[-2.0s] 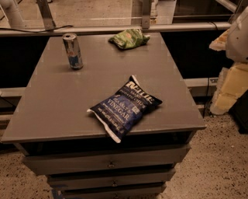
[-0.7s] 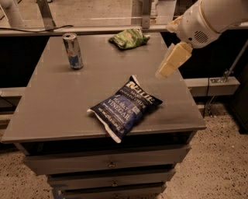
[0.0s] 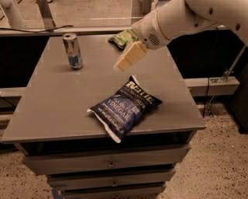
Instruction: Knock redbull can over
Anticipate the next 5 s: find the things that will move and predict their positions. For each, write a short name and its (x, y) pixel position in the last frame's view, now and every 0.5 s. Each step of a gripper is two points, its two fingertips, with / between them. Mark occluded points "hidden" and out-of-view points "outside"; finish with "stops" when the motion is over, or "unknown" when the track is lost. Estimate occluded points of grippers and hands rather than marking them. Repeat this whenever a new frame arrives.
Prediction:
Red Bull can: (73, 52) (73, 52) (73, 52) (73, 52) (73, 52) (73, 52) (73, 51) (75, 47) (79, 39) (77, 34) (73, 34)
robot gripper: (117, 69)/(133, 26) (110, 68)/(128, 26) (91, 64)/(113, 26) (74, 62)/(98, 29) (64, 60)/(88, 33) (64, 57)/(76, 40) (65, 54)/(70, 45) (67, 51)/(72, 42) (71, 44)/(76, 36) (72, 42)/(75, 33) (71, 45)/(73, 35)

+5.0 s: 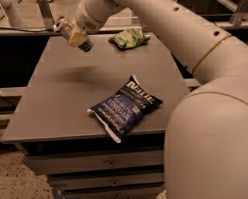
Red Bull can: (73, 34) (65, 40) (57, 47) (54, 53) (52, 61) (56, 68) (59, 72) (60, 73) stops
robot gripper: (71, 45)/(73, 35) (65, 51)/(67, 41) (59, 58)/(60, 47) (56, 64)/(58, 53) (55, 72)/(55, 61) (58, 78)/(58, 67) (60, 82)/(59, 71) (63, 83)/(60, 72) (64, 84)/(61, 72) (67, 85)/(62, 68) (71, 85)/(63, 57)

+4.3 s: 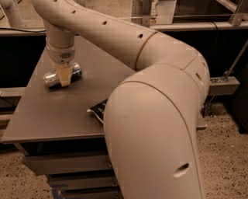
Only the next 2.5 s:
Red Bull can: (62, 75) (62, 75) (61, 75) (59, 73) (55, 68) (59, 72)
robot gripper: (65, 86)/(61, 72) (70, 85)/(62, 61) (74, 85)/(64, 50) (80, 81)/(72, 39) (92, 69)/(100, 25) (103, 58)/(119, 19)

